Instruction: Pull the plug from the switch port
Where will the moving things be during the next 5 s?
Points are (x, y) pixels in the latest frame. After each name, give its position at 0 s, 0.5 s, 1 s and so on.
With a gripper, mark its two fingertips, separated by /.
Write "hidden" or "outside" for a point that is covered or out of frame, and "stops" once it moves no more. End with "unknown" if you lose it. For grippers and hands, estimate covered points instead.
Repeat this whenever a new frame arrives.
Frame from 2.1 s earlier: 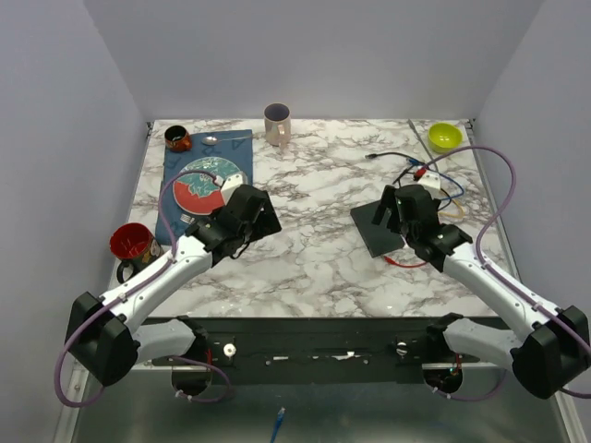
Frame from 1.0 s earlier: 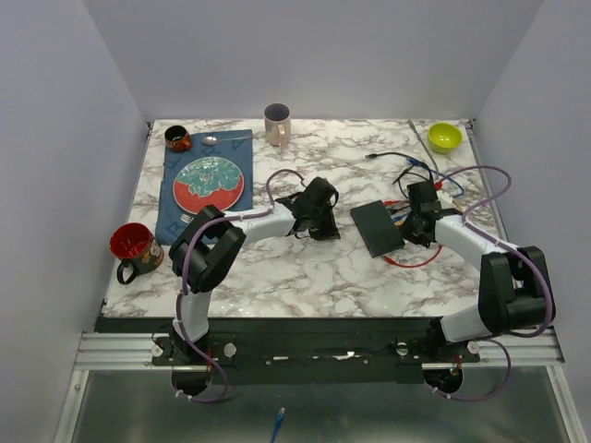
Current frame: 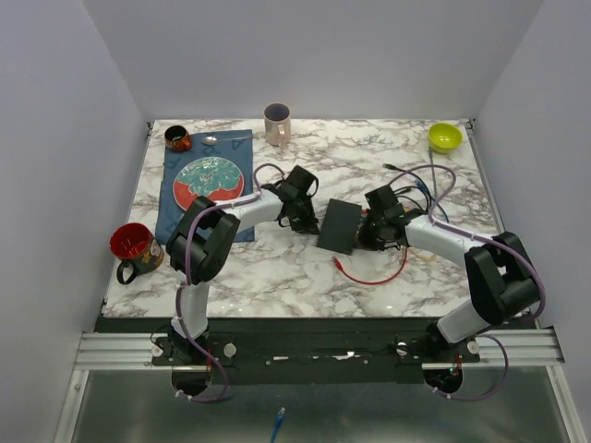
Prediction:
black network switch: (339, 226) (334, 224) (333, 224) (334, 224) (333, 218) (326, 204) (319, 196) stops
red ethernet cable: (380, 258) (370, 254) (368, 253) (368, 254) (357, 256) (320, 251) (293, 230) stops
yellow ethernet cable: (409, 240) (403, 243) (402, 244) (401, 245) (390, 252) (344, 264) (312, 259) stops
blue ethernet cable: (416, 213) (412, 229) (411, 231) (410, 232) (402, 243) (369, 267) (341, 269) stops
black ethernet cable: (404, 217) (399, 226) (399, 227) (398, 228) (388, 235) (359, 251) (332, 253) stops
short black ethernet cable: (404, 199) (400, 211) (400, 212) (400, 214) (399, 226) (383, 252) (359, 258) stops
gray ethernet cable: (420, 195) (420, 205) (420, 206) (421, 207) (416, 220) (386, 260) (367, 273) stops
robot's left gripper: (318, 233)/(319, 233) (302, 199)/(303, 199) (306, 243)/(306, 243) (312, 251)/(313, 251) (318, 244)/(319, 244) (301, 220)/(301, 220) (304, 186)/(304, 186) (291, 197)/(294, 195) (276, 216)/(299, 206) (276, 218)/(299, 207) (294, 212)/(296, 210)
robot's right gripper: (355, 245)/(355, 245) (349, 207)/(349, 207) (365, 196)/(365, 196) (365, 206)/(365, 206) (366, 215)/(366, 215) (356, 220)/(356, 220) (336, 214)/(336, 214) (342, 191)/(350, 194) (322, 186)/(344, 192) (319, 183)/(319, 183) (316, 196)/(316, 196)

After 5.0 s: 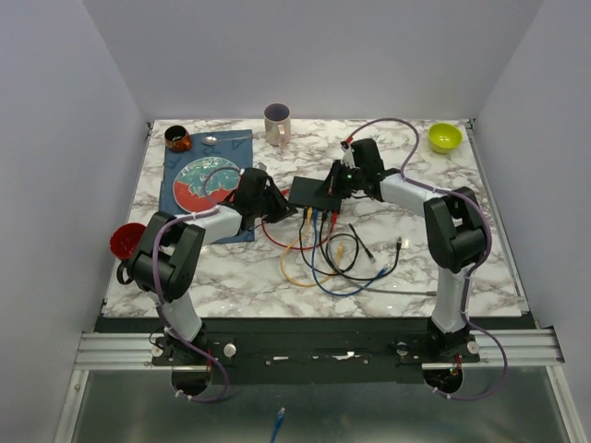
robot's right gripper: (316, 195)/(316, 195) (315, 201)/(315, 201) (315, 199)/(315, 199) (315, 201)/(315, 201) (315, 201)/(315, 201) (316, 201)/(316, 201) (316, 201)/(316, 201) (316, 200)/(316, 200) (316, 200)/(316, 200) (318, 202)/(318, 202) (313, 214)/(313, 214)

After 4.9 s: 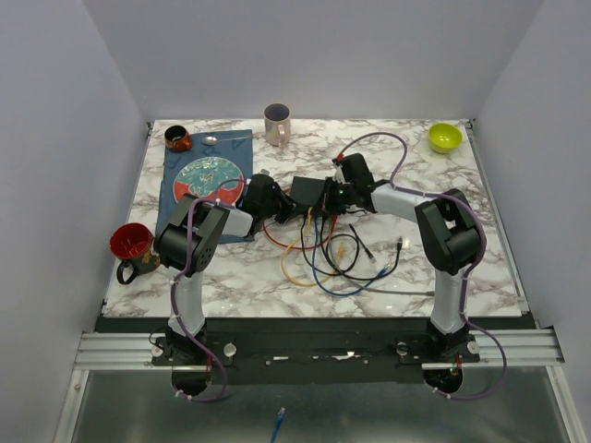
yellow ethernet cable: (309, 258) (309, 258) (308, 257) (307, 256) (302, 255) (300, 254) (290, 251) (279, 253) (272, 253) stops
blue ethernet cable: (337, 269) (337, 268) (336, 267) (333, 266) (333, 266) (334, 265) (329, 265) (307, 272) (295, 276) stops
black ethernet cable: (330, 252) (330, 252) (329, 252) (327, 252) (322, 245) (320, 241) (311, 231) (294, 226) (296, 188) (405, 158) (437, 227)
short black ethernet cable: (356, 258) (356, 258) (355, 257) (355, 257) (354, 257) (353, 257) (350, 257) (343, 260) stops
gray ethernet cable: (365, 275) (365, 275) (364, 275) (363, 275) (362, 275) (361, 275) (351, 278) (341, 288) (336, 293) stops
robot's left gripper: (304, 208)/(304, 208) (302, 209)/(302, 209) (299, 214)/(299, 214) (287, 216)/(287, 216) (283, 192)/(283, 192) (280, 195)/(280, 195) (258, 204)/(275, 192) (262, 216)/(277, 205) (264, 222)/(278, 210) (258, 226)/(272, 214) (241, 234)/(261, 217)
robot's right gripper: (313, 212)/(313, 212) (311, 212)/(311, 212) (309, 209)/(309, 209) (310, 202)/(314, 203) (294, 215)/(301, 215) (288, 242)/(288, 242) (285, 220)/(285, 220) (295, 205)/(295, 205) (301, 158)/(301, 158) (405, 135)/(405, 135) (422, 173)/(443, 189)

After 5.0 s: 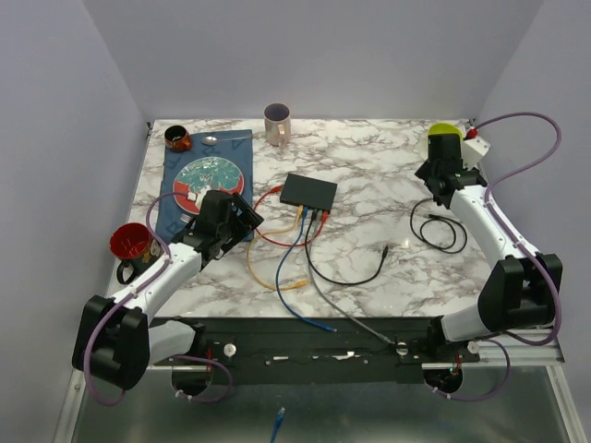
robot's left gripper: (241, 236)/(261, 219) (250, 225)/(269, 210) (276, 220)/(291, 210) (291, 214)/(301, 207) (298, 210)/(304, 205) (300, 209)/(307, 203) (299, 207)/(303, 202) stops
robot's right gripper: (429, 173)/(449, 189) (340, 167)/(354, 172) (321, 185)/(321, 185) (315, 186)/(315, 186) (318, 195)/(318, 195) (318, 191)/(318, 191) (316, 192)/(316, 192) (316, 198)/(316, 198) stops

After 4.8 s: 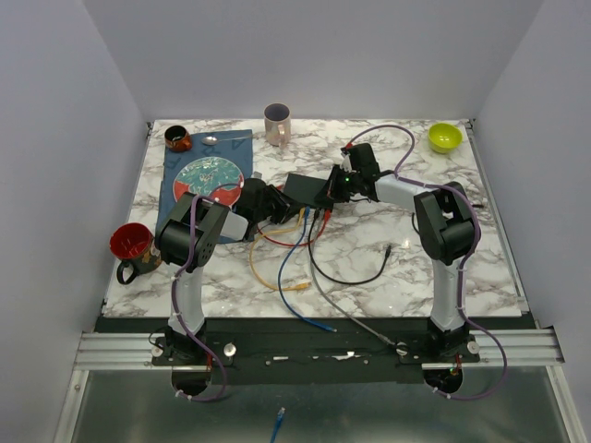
yellow ethernet cable: (274, 254) (274, 254) (274, 254) (274, 254) (273, 253) (272, 254) (271, 256) (270, 256) (269, 263) stops
robot's left gripper: (299, 208)/(301, 204) (300, 205)/(300, 204) (300, 204)/(300, 204) (300, 204)/(300, 204) (299, 205)/(299, 205) (295, 211)/(295, 211) (279, 208)/(287, 197) (271, 230)/(286, 222) (278, 237)/(283, 236) (276, 234)/(291, 228) (286, 236)/(286, 236)
robot's right gripper: (316, 200)/(316, 200) (316, 200)/(316, 200) (315, 199)/(315, 199) (307, 208)/(307, 208) (309, 209)/(309, 209) (309, 204)/(309, 204) (310, 197)/(315, 198) (316, 211)/(322, 213) (319, 212)/(325, 214) stops

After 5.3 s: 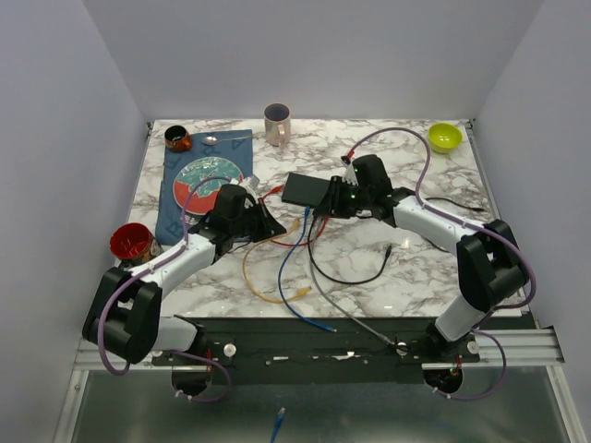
yellow ethernet cable: (268, 265) (268, 265) (268, 265) (267, 263) (265, 258) (264, 258) (265, 258) (271, 261) (273, 250) (267, 214) (273, 213)
robot's left gripper: (286, 230)/(286, 230) (257, 218)/(274, 212) (221, 234)/(242, 220) (219, 245)/(239, 230) (220, 249)/(240, 234) (224, 249)/(245, 235) (235, 244)/(254, 233) (248, 251)/(265, 245) (256, 253)/(256, 253) (253, 207)/(253, 207) (260, 209)/(260, 209)
robot's right gripper: (314, 213)/(320, 214) (281, 220)/(292, 217) (287, 228)/(301, 220) (279, 239)/(292, 227) (284, 227)/(285, 226) (294, 212)/(297, 211) (299, 213)/(302, 211) (305, 216)/(308, 214) (309, 220)/(312, 218) (285, 216)/(300, 207) (258, 238)/(270, 225)

